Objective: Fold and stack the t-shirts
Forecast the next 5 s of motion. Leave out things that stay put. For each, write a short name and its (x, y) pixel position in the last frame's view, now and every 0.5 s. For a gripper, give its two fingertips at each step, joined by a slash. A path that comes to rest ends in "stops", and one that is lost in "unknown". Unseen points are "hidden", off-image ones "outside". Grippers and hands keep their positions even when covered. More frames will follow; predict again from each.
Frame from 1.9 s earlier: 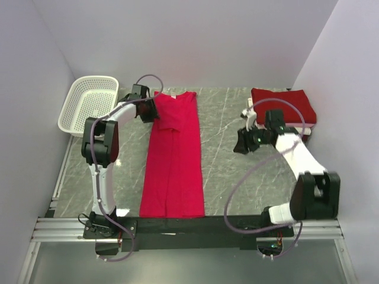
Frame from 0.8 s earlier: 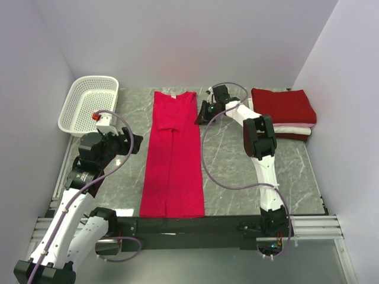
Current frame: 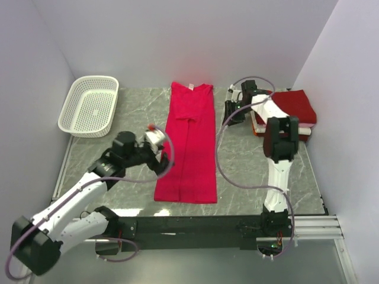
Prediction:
bright red t-shirt: (189, 146) (189, 146) (189, 146) (189, 146) (189, 145) (190, 134) (190, 127) (190, 123) (190, 120) stops
robot's left gripper: (164, 148)/(174, 163) (170, 183)/(168, 202) (168, 189)/(166, 198) (165, 191)/(165, 191) (166, 190)/(166, 190) (166, 174)/(166, 174) (171, 130)/(171, 131) (175, 126)/(175, 126) (175, 116)/(175, 117) (169, 99)/(177, 115) (165, 108)/(170, 127)
robot's right gripper: (222, 124)/(227, 125) (221, 174)/(223, 155) (212, 203)/(207, 186) (208, 208)/(202, 192) (205, 197)/(205, 197) (206, 169)/(206, 169) (207, 133)/(207, 133) (205, 125)/(205, 125) (208, 118)/(208, 118) (205, 115)/(214, 107) (210, 141)/(211, 127)

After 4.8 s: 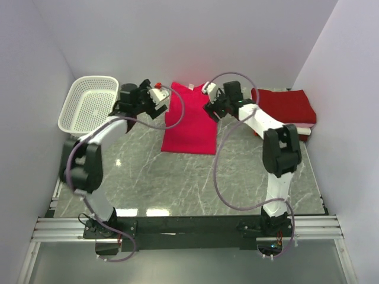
bright red t-shirt: (190, 120) (190, 120) (191, 119) (193, 127) (199, 147) (200, 153) (201, 142) (200, 137) stops
robot's left gripper: (153, 91)/(164, 107) (166, 141)/(167, 158) (168, 138)/(169, 148) (168, 142)/(168, 144) (179, 171)/(179, 171) (182, 173)/(182, 173) (179, 127)/(179, 127) (173, 112)/(179, 124) (161, 94)/(176, 101) (181, 147)/(184, 147) (182, 148)/(184, 148)
robot's right gripper: (209, 117)/(217, 107) (210, 162)/(209, 148) (208, 155)/(208, 143) (207, 148)/(207, 148) (218, 173)/(218, 173) (230, 175)/(230, 175) (221, 122)/(221, 122) (217, 119)/(222, 114) (220, 124)/(230, 121) (216, 135)/(227, 136) (214, 137)/(214, 137)

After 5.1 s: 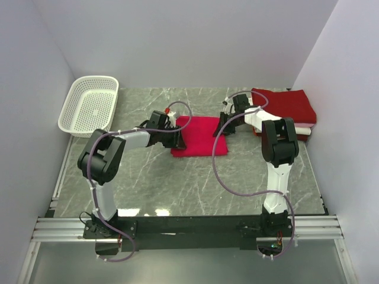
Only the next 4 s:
bright red t-shirt: (200, 137) (230, 120) (251, 103) (257, 97) (262, 91) (266, 88) (272, 96) (281, 102) (285, 104)
robot's left gripper: (180, 147)/(186, 147) (135, 111)/(155, 117) (134, 139)/(154, 146) (135, 139)/(154, 146) stops
robot's right gripper: (214, 137)/(214, 137) (239, 110)/(239, 110) (256, 88)/(256, 88) (263, 80)/(263, 80) (272, 77)/(272, 77) (278, 74)/(279, 74) (284, 79)/(285, 79) (293, 83)/(297, 80) (281, 89)/(296, 82)

